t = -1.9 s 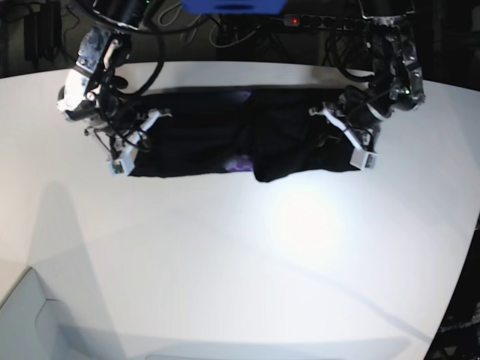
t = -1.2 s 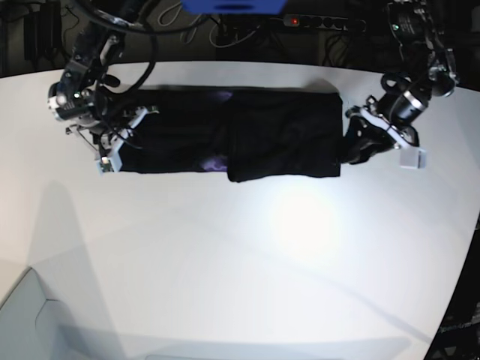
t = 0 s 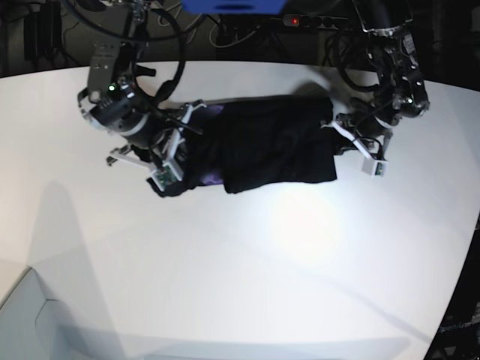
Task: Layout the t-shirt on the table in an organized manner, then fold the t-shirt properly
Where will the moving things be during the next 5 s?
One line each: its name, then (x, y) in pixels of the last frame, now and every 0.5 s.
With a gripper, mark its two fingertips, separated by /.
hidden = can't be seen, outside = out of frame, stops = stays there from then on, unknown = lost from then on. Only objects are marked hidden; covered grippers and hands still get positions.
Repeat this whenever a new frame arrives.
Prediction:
black t-shirt: (251, 144) (273, 151) (287, 149) (287, 159) (284, 170) (280, 176) (278, 177) (277, 177) (277, 175) stops
robot's left gripper: (328, 151)/(328, 151) (328, 153)/(328, 153) (329, 154)/(328, 154) (332, 152)/(332, 152) (332, 149)/(332, 149) (331, 149)/(331, 149) (331, 149)/(331, 149) (360, 157)/(360, 157) (365, 185)/(364, 185) (321, 192)/(321, 192) (328, 191)/(328, 191)
robot's right gripper: (183, 158)/(179, 161) (280, 157)/(277, 161) (315, 144)/(313, 149) (313, 155)/(311, 160) (307, 170)/(305, 175) (296, 184)/(293, 189) (313, 177)/(298, 200) (273, 192)/(257, 214) (294, 170)/(278, 189) (306, 154)/(290, 172) (288, 163)/(271, 184)

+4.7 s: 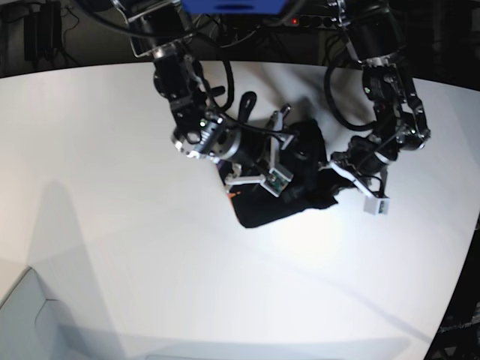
black t-shirt: (277, 173) (278, 173) (279, 174) (280, 174) (282, 176) (283, 177) (283, 175) (284, 175) (287, 176) (290, 175) (293, 174)
robot's left gripper: (320, 194)/(319, 194) (331, 185)/(331, 185) (330, 184)/(330, 184) (359, 204)/(359, 204) (290, 202)/(290, 202) (309, 195)/(309, 195) (308, 194)/(308, 194) (312, 192)/(312, 192) (313, 192)/(313, 192) (313, 192)/(313, 192) (323, 193)/(323, 193)
robot's right gripper: (305, 156)/(289, 176) (259, 188)/(240, 207) (250, 199)/(249, 200) (255, 199)/(254, 199) (263, 193)/(262, 193) (246, 209)/(245, 210) (264, 223)/(263, 224) (263, 211)/(262, 212) (238, 197)/(237, 198) (248, 163)/(247, 164) (211, 196)/(209, 197)

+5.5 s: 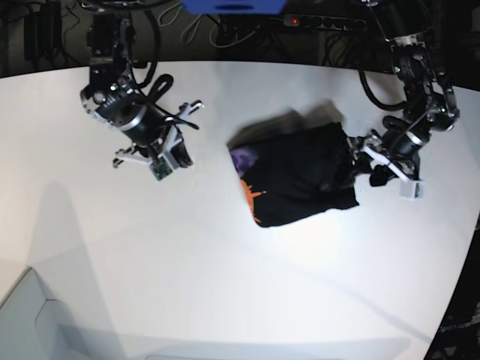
black t-shirt: (294, 174) (294, 174) (291, 176) (279, 182) (262, 182) (215, 164) (188, 151) (186, 148) (193, 148) (192, 148) (198, 149)
robot's left gripper: (370, 188)/(339, 186) (361, 179)/(330, 183) (345, 180)/(316, 190) (316, 189)/(307, 192) (289, 204)/(284, 203) (225, 212)/(222, 206) (170, 184)/(170, 177) (171, 206)/(173, 173) (190, 265)/(183, 221) (341, 241)/(312, 210) (423, 155)/(388, 135)
robot's right gripper: (189, 165)/(188, 166) (188, 157)/(187, 158) (187, 156)/(186, 157) (172, 159)/(171, 160) (130, 161)/(129, 161) (74, 153)/(73, 153) (57, 137)/(56, 137) (65, 129)/(63, 129) (67, 121)/(66, 121) (103, 132)/(101, 132) (164, 121)/(162, 121)

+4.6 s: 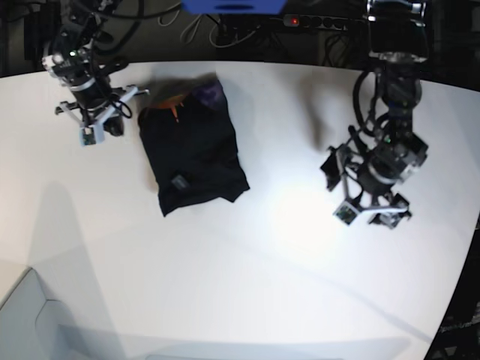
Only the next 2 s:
black t-shirt: (192, 148) (199, 149) (205, 150) stops
robot's left gripper: (367, 220)/(334, 191) (428, 150)/(392, 131) (402, 103)/(391, 98) (359, 22)/(359, 22) (318, 18)/(318, 18)
robot's right gripper: (123, 135)/(122, 135) (164, 118)/(163, 118) (87, 119)/(86, 119) (53, 23)/(52, 23) (138, 18)/(137, 18)

